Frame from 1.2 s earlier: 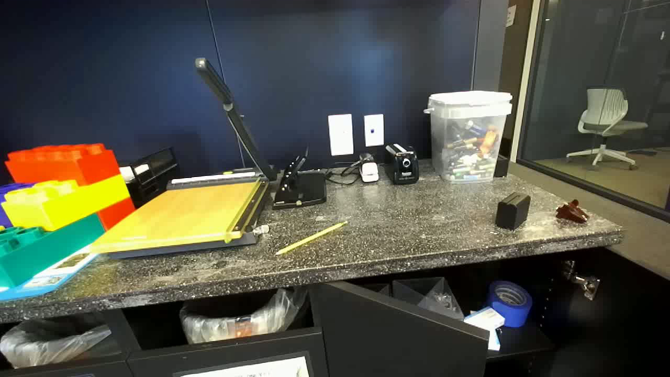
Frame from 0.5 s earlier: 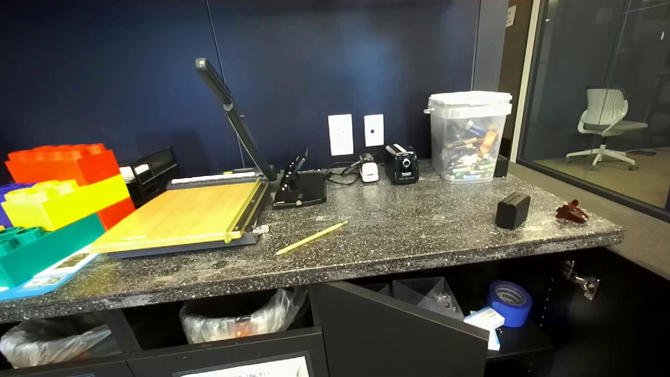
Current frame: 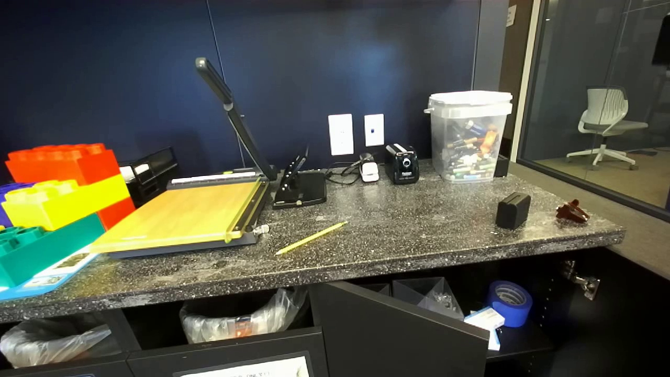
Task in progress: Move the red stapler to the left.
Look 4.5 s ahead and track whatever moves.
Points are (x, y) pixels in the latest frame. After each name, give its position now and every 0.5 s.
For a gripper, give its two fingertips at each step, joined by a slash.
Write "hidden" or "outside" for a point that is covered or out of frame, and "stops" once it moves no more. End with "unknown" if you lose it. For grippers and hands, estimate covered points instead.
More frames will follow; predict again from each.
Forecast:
small dark red stapler: (572, 213) (572, 213) (572, 213) (572, 213) (572, 213) (564, 210) (527, 195) (490, 180) (460, 188) (436, 215)
gripper: outside outside/(639, 161) (658, 193)/(604, 206) (636, 202)/(586, 215) (616, 217)/(584, 225) (604, 219)/(590, 223) (600, 211)/(586, 214) (534, 170)/(522, 174) (457, 208)/(446, 212) (440, 233)/(429, 238)

